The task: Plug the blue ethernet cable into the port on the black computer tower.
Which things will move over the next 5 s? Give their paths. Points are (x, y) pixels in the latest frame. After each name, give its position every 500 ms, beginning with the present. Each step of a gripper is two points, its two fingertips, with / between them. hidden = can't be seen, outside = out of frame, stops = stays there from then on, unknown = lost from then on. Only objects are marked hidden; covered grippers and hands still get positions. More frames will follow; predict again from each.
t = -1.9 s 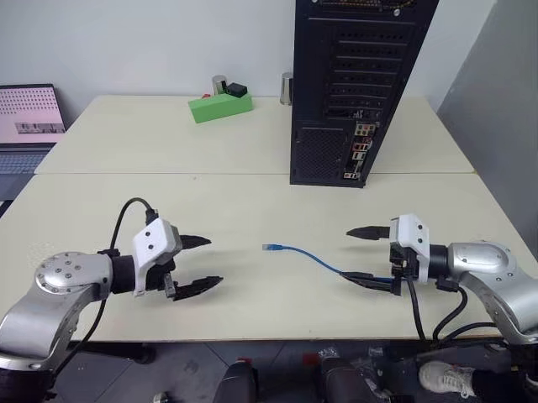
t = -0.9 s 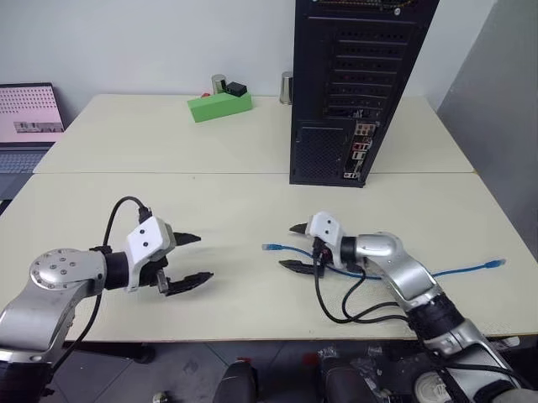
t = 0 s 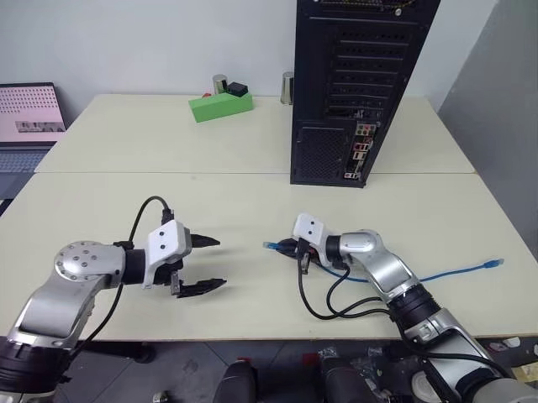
blue ethernet cable: (381, 280) (380, 289) (379, 291) (380, 295) (384, 300) (387, 305) stops
left gripper: (220, 243)/(227, 281) (246, 235)/(250, 271) (264, 241)/(264, 261) (273, 248)/(272, 260) (279, 251)/(276, 261) (284, 254)/(280, 263) (286, 250)/(281, 260) stops
right gripper: (276, 243)/(274, 249) (277, 248)/(276, 254) (274, 250)/(274, 256) (280, 252)/(277, 260) (287, 252)/(282, 266) (295, 253)/(287, 272) (291, 253)/(285, 268) (290, 255)/(286, 264) stops

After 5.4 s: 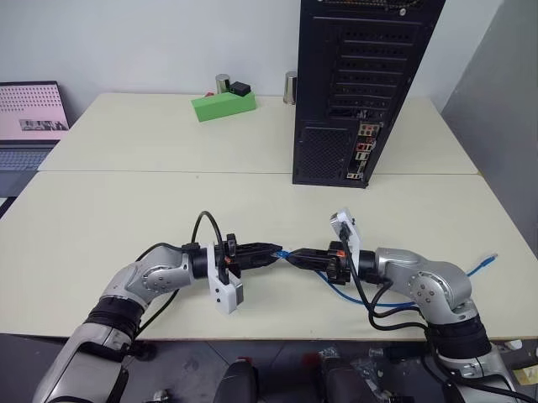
blue ethernet cable: (385, 304) (397, 292) (413, 276) (408, 266) (406, 261) (406, 259) (406, 258) (403, 257) (395, 253) stops
left gripper: (282, 248)/(279, 258) (282, 214)/(291, 231) (279, 173)/(303, 196) (290, 166)/(315, 188) (292, 164)/(317, 187) (291, 164)/(316, 187) (290, 164)/(315, 187) (290, 165)/(315, 187) (289, 163)/(315, 186) (285, 162)/(310, 184) (278, 164)/(302, 188)
right gripper: (288, 254)/(285, 259) (320, 220)/(317, 225) (361, 180)/(356, 184) (368, 155)/(363, 160) (365, 150)/(360, 155) (365, 149)/(360, 153) (367, 148)/(362, 152) (366, 144)/(360, 150) (361, 136)/(351, 151) (364, 136)/(345, 157) (376, 148)/(349, 165)

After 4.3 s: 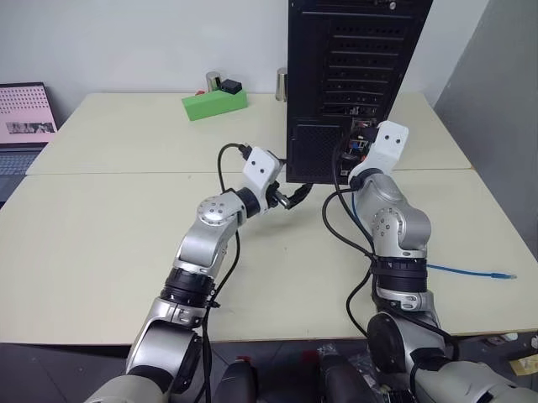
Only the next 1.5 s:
left gripper: (288, 160)/(314, 183) (281, 163)/(305, 186) (275, 166)/(297, 189) (270, 170)/(290, 196)
right gripper: (359, 131)/(343, 154) (371, 143)/(348, 162) (383, 156)/(352, 170) (393, 160)/(359, 175)

